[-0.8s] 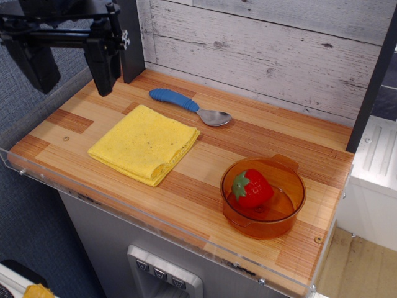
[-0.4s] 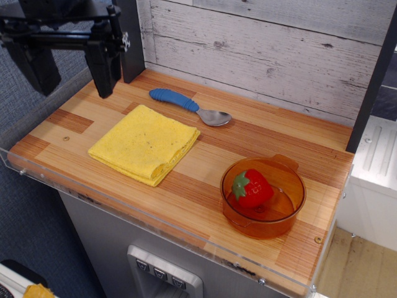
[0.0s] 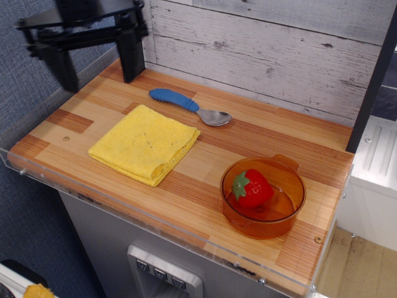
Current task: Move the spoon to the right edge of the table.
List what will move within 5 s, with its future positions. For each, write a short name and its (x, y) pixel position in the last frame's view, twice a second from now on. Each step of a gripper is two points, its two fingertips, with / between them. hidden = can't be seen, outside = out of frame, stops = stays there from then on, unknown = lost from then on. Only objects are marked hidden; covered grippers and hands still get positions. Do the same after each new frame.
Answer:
blue-handled metal spoon: (190, 107) (190, 107) (190, 107) (190, 107) (191, 106) (191, 106) (205, 103) (222, 98) (242, 97) (268, 106) (287, 120)
black robot gripper: (73, 91)/(132, 77) (105, 93)/(153, 77) (138, 96)/(174, 76) (165, 99)/(190, 78) (167, 103)/(188, 87) (170, 108)/(185, 96) (184, 105)/(198, 94) (201, 101)/(216, 89) (220, 99)/(234, 87) (245, 108)/(260, 96) (264, 121)/(279, 108)

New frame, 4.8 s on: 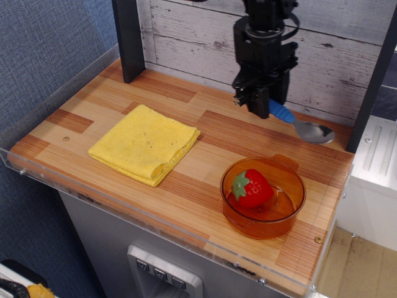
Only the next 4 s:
blue-handled metal spoon: (286, 115) (289, 128) (291, 140) (293, 145) stops
black robot gripper: (262, 117)/(278, 104) (266, 128)/(281, 116) (269, 140)/(284, 127) (265, 141)/(288, 125) (246, 122)/(281, 105) (211, 81)/(257, 74) (151, 72)/(199, 72) (85, 72)/(132, 77) (45, 71)/(91, 80)

